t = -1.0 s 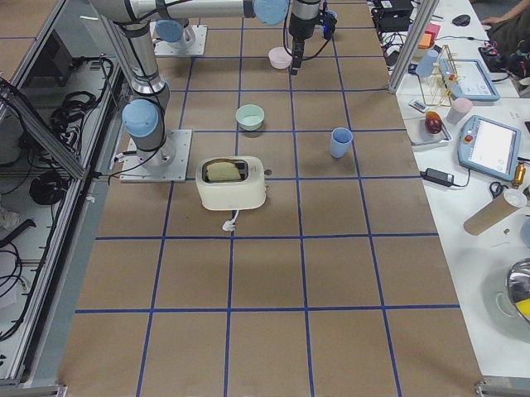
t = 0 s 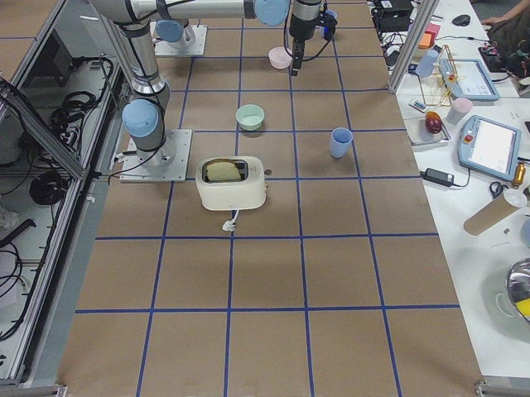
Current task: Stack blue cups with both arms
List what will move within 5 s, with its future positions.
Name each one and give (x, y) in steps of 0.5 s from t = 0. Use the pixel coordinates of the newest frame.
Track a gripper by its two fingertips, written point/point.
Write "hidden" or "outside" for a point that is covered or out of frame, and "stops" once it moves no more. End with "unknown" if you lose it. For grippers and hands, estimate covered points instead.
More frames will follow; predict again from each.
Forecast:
blue cup: (340, 142) (340, 142) (340, 142) (340, 142) (340, 142) (340, 142) (340, 142) (340, 142) (340, 142) (340, 143) (337, 118)
right gripper: (294, 76)/(296, 71) (295, 76)/(297, 71) (296, 76)/(297, 71) (296, 76)/(298, 71) (300, 78)/(301, 73) (316, 98)/(317, 93) (331, 117)/(332, 112) (343, 133)/(343, 128) (344, 139)/(344, 134) (344, 135)/(344, 133) (339, 110)/(340, 107)
left gripper: outside outside outside outside outside outside outside (313, 69)/(311, 64) (321, 55)/(318, 49) outside outside

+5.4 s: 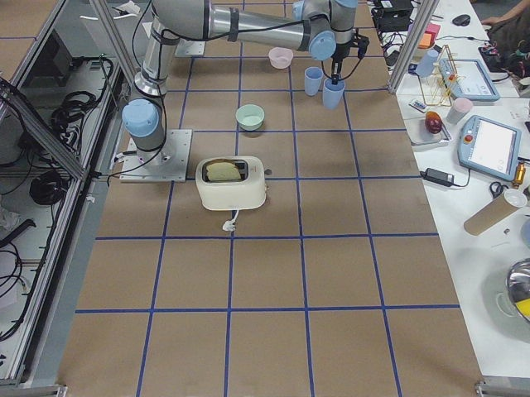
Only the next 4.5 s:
blue cup: (333, 93) (322, 79) (312, 64) (310, 62) (310, 64) (310, 68) (311, 71) stops
right gripper: (335, 84)/(335, 81) (324, 69)/(325, 66) (314, 55)/(314, 51) (312, 52)/(312, 49) (314, 53)/(313, 49) (316, 53)/(314, 49) (318, 54)/(316, 50) (320, 63)/(319, 58) (318, 69)/(318, 63) (317, 72)/(318, 66)

